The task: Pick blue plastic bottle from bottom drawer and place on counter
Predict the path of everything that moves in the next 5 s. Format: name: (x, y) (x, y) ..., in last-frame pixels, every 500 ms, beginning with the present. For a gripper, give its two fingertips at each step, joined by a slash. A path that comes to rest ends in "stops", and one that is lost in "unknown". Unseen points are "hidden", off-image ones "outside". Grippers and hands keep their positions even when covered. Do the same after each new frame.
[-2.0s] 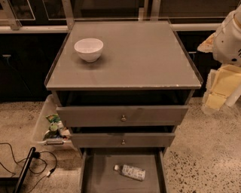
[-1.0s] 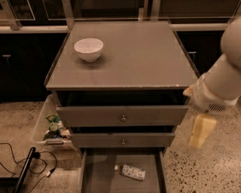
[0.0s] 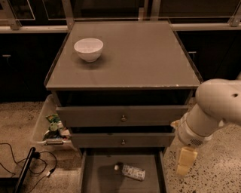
robot gripper: (171, 124)/(180, 176) (162, 141)/(167, 187) (158, 146)/(161, 191) (155, 149)/(157, 191) (152, 152)/(150, 190) (149, 154)/(144, 190) (148, 157)/(141, 191) (145, 158)/(137, 191) (142, 159)/(134, 190) (140, 160)/(131, 190) (139, 161)/(130, 191)

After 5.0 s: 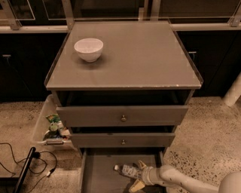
clear plastic bottle with white cap: (131, 172) (131, 172) (130, 172) (130, 172) (130, 172) (129, 172) (128, 176) (131, 175) (134, 173) (142, 161) (143, 160)
robot gripper: (139, 161)/(130, 191) (139, 160)/(131, 190) (137, 161)/(131, 188) (136, 164)/(131, 186) (135, 166)/(131, 182) (135, 167)/(131, 181) (134, 170)/(131, 184) (137, 168)/(134, 183) (141, 167)/(137, 182) (149, 155)/(145, 171) (150, 154)/(147, 170)

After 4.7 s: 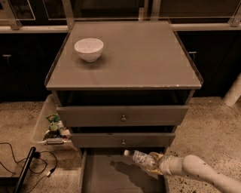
clear plastic bottle with white cap: (143, 159) (144, 160) (150, 158) (158, 152) (167, 141) (161, 129) (161, 125) (160, 115) (158, 96) (151, 80) (140, 71)
robot gripper: (149, 153)/(146, 169) (151, 154)/(148, 170) (156, 151)/(155, 168) (165, 144)/(164, 163) (173, 132)/(174, 154) (169, 119)/(169, 141) (168, 115)/(168, 137) (167, 104)/(168, 126) (163, 84)/(165, 107) (155, 67)/(160, 90) (145, 60)/(150, 81)

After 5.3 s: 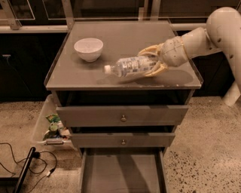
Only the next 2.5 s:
robot gripper: (138, 54)/(144, 75) (140, 58)/(144, 77) (140, 57)/(144, 77) (140, 57)/(144, 77) (141, 57)/(144, 78) (141, 57)/(144, 80)

